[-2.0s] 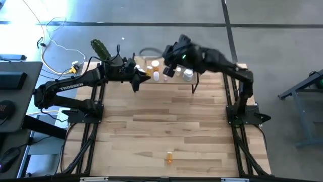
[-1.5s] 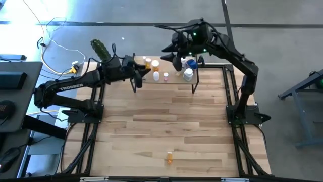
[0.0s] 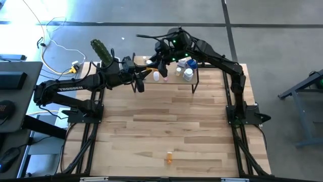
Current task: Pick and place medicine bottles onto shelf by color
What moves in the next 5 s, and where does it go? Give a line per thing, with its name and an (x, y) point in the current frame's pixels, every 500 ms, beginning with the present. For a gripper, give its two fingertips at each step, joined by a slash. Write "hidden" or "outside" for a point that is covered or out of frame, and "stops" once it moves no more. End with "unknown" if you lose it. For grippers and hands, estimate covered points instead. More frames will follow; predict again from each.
yellow-orange pill bottle with white cap: (149, 66) (149, 66) (150, 65) (154, 60) (160, 51) (166, 42) (166, 52) (168, 56) (170, 55) (167, 56) (165, 56)
robot's left gripper: (150, 67)/(152, 70) (150, 67)/(152, 70) (150, 67)/(152, 72) (147, 64)/(152, 71) (143, 56)/(148, 62) (140, 50)/(145, 57) stops
robot's right gripper: (147, 66)/(148, 62) (148, 66)/(148, 63) (148, 66)/(148, 63) (152, 61)/(152, 58) (157, 48)/(159, 45) (163, 41)/(166, 39) (163, 52)/(165, 49) (169, 58)/(171, 56) (164, 54)/(167, 52) (163, 50)/(165, 48) (162, 53)/(164, 51)

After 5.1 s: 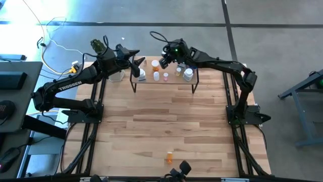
yellow-orange pill bottle with white cap: (165, 57) (166, 60) (167, 63) (167, 65) (168, 65) (168, 65) (168, 65) (168, 65) hidden hidden hidden
robot's left gripper: (140, 51)/(145, 57) (140, 51)/(145, 57) (140, 51)/(145, 57) (140, 51)/(145, 57) (140, 51)/(145, 58) (140, 51)/(145, 58) (140, 51)/(145, 58) (140, 51)/(145, 57) (139, 52)/(144, 58) (138, 61)/(142, 68) (140, 87)/(142, 94)
robot's right gripper: (162, 54)/(165, 52) (163, 60)/(166, 58) (164, 62)/(166, 60) (165, 63)/(167, 61) (165, 65)/(168, 62) (165, 66)/(168, 63) (165, 66)/(168, 62) (165, 64)/(168, 61) (163, 62)/(167, 58) (163, 74)/(166, 69) (161, 91)/(163, 86)

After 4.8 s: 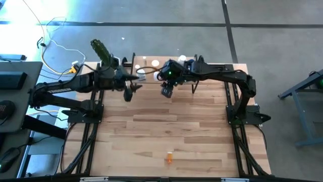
orange pill bottle with white cap: (170, 158) (170, 158) (170, 158) hidden hidden hidden hidden hidden (143, 148) (134, 143) (130, 139)
robot's left gripper: (139, 77)/(142, 85) (140, 100)/(140, 109) (134, 121)/(131, 130) (128, 130)/(124, 140) (127, 132)/(122, 142) (127, 132)/(123, 141) (127, 132)/(123, 141) (127, 132)/(123, 141) (127, 132)/(123, 141) (128, 134)/(124, 143) (130, 132)/(126, 142)
robot's right gripper: (161, 85)/(164, 80) (159, 103)/(162, 98) (164, 125)/(167, 121) (169, 140)/(175, 137) (166, 158)/(172, 156) (165, 160)/(171, 158) (168, 161)/(172, 160) (162, 161)/(164, 160) (145, 155)/(147, 152) (135, 148)/(137, 145) (126, 143)/(128, 140)

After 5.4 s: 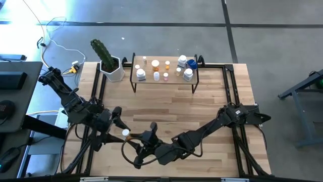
orange pill bottle with white cap: (127, 136) (126, 133) (126, 131) (128, 128) (131, 117) (136, 99) (138, 86) (141, 83) (149, 82) (153, 80) (153, 79)
robot's left gripper: (131, 132)/(126, 142) (132, 129)/(127, 140) (131, 130)/(129, 136) (131, 130)/(129, 134) (136, 118)/(135, 122) (141, 97)/(141, 101) (142, 85)/(143, 88) (144, 81)/(145, 84) (151, 80)/(153, 82) (155, 77)/(157, 80) (156, 75)/(158, 78)
robot's right gripper: (126, 138)/(128, 135) (125, 134)/(127, 131) (125, 134)/(127, 131) (125, 134)/(129, 128) (129, 125)/(134, 118) (139, 109)/(144, 103) (147, 94)/(152, 87) (148, 84)/(150, 76) (149, 77)/(149, 70) (152, 78)/(152, 71) (151, 79)/(152, 72)

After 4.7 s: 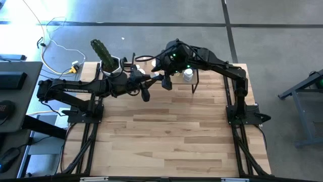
orange pill bottle with white cap: (153, 79) (153, 79) (153, 79) (154, 78) (154, 78) (156, 68) (160, 58) (169, 45) (171, 50) (174, 59) (177, 68)
robot's left gripper: (156, 76)/(157, 79) (156, 75)/(158, 78) (156, 75)/(158, 78) (156, 76)/(158, 78) (155, 75)/(158, 80) (151, 69)/(155, 76) (143, 55)/(148, 62) (141, 50)/(146, 57) stops
robot's right gripper: (152, 79)/(152, 72) (152, 78)/(152, 72) (152, 78)/(152, 73) (152, 78)/(152, 74) (152, 77)/(152, 74) (154, 69)/(154, 66) (158, 58)/(159, 56) (165, 45)/(167, 42) (172, 48)/(173, 46) (173, 61)/(175, 59) (174, 68)/(176, 66)

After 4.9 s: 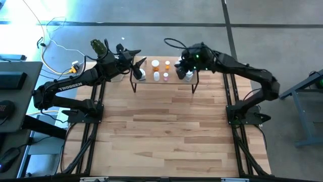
orange pill bottle with white cap: (178, 66) (176, 76) (176, 78) (176, 78) (176, 78) (176, 78) hidden (176, 78) stops
robot's left gripper: (141, 51)/(146, 57) (141, 51)/(146, 58) (141, 51)/(146, 58) (141, 51)/(146, 58) (141, 51)/(146, 58) (141, 51)/(146, 58) (141, 51)/(146, 58) (146, 58)/(149, 66) (150, 79)/(152, 86) (141, 97)/(141, 105) (131, 103)/(131, 110)
robot's right gripper: (174, 65)/(176, 63) (173, 75)/(175, 73) (174, 77)/(176, 75) (172, 78)/(174, 76) (173, 78)/(175, 76) (172, 78)/(176, 74) (168, 74)/(173, 71) (171, 68)/(175, 65) (177, 65)/(181, 61) (183, 65)/(185, 61) (191, 61)/(192, 58)

